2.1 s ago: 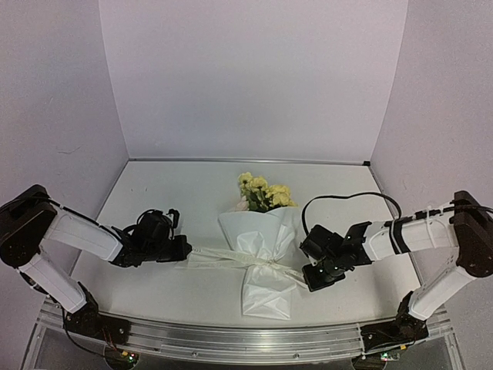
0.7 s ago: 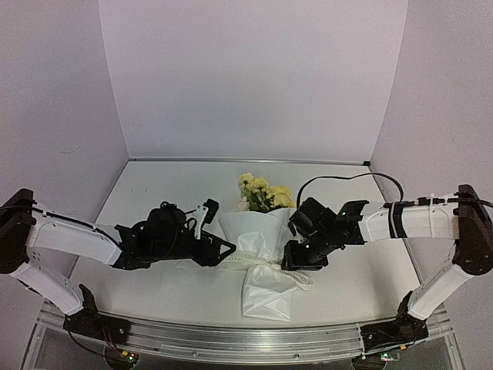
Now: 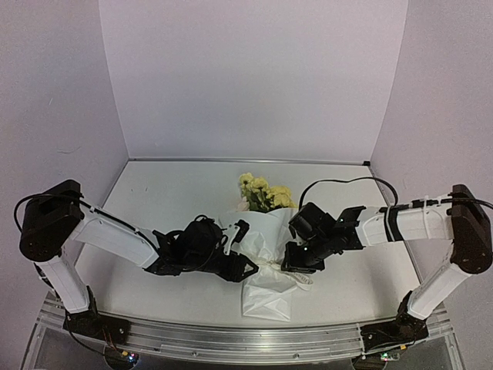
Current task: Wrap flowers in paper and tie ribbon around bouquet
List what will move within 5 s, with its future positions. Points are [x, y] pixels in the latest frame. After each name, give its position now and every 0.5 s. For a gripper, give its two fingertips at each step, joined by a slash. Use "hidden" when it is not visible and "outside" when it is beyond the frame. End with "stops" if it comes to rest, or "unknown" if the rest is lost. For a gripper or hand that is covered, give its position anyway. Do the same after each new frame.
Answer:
yellow bouquet in white paper: [263, 244] [262, 244] [253, 243] stops
left gripper: [258, 267]/[257, 271] [253, 269]/[252, 273] [239, 267]/[237, 271] [236, 269]/[234, 273] [233, 270]/[231, 274] [233, 270]/[231, 274] [233, 270]/[231, 274] [233, 270]/[231, 274] [234, 268]/[233, 272] [241, 251]/[239, 256] [229, 237]/[227, 242]
right gripper: [281, 268]/[287, 271] [282, 269]/[286, 271] [272, 271]/[275, 274] [276, 271]/[278, 274] [280, 271]/[282, 274] [296, 272]/[299, 275] [311, 272]/[313, 276] [314, 272]/[316, 276] [317, 269]/[319, 273] [315, 267]/[320, 271] [303, 269]/[313, 275]

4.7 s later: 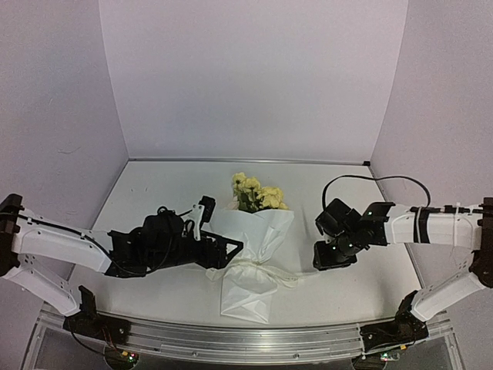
left gripper: [243, 244]/[242, 248] [216, 230]/[215, 236] [212, 273]/[210, 277] [222, 276]/[220, 281] [220, 272]/[218, 277] [219, 268]/[217, 272] [216, 261]/[215, 265] [208, 255]/[207, 259] [200, 250]/[200, 254] [197, 253]/[196, 257] [193, 257]/[192, 261]
right gripper: [313, 265]/[320, 271] [293, 273]/[307, 279] [285, 282]/[301, 288] [284, 289]/[297, 292] [282, 288]/[290, 292] [281, 285]/[283, 288] [283, 284]/[285, 288] [288, 281]/[289, 285] [292, 277]/[294, 281] [296, 277]/[297, 281] [306, 277]/[307, 282]

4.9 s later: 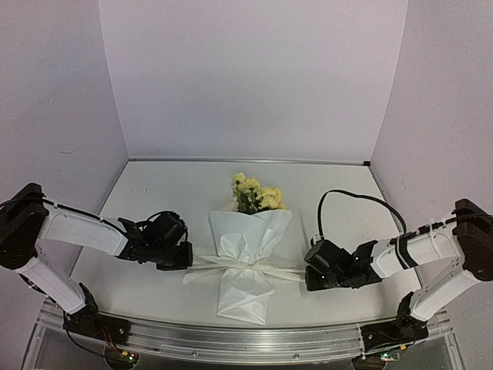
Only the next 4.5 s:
cream ribbon: [244, 267] [247, 268] [249, 268] [250, 267] [251, 268] [253, 270] [255, 272] stops
left gripper: [193, 257]/[192, 261] [193, 258]/[193, 262] [194, 258]/[193, 262] [194, 257]/[193, 261] [195, 256]/[194, 260] [198, 254]/[196, 258] [202, 251]/[199, 256] [200, 231]/[195, 237] [196, 207]/[189, 213] [192, 184]/[183, 190]
right gripper: [306, 277]/[307, 282] [310, 275]/[310, 280] [313, 273]/[314, 278] [315, 270]/[316, 275] [317, 270]/[318, 275] [314, 273]/[318, 281] [311, 276]/[317, 287] [318, 267]/[325, 280] [328, 254]/[334, 270] [338, 241]/[344, 260]

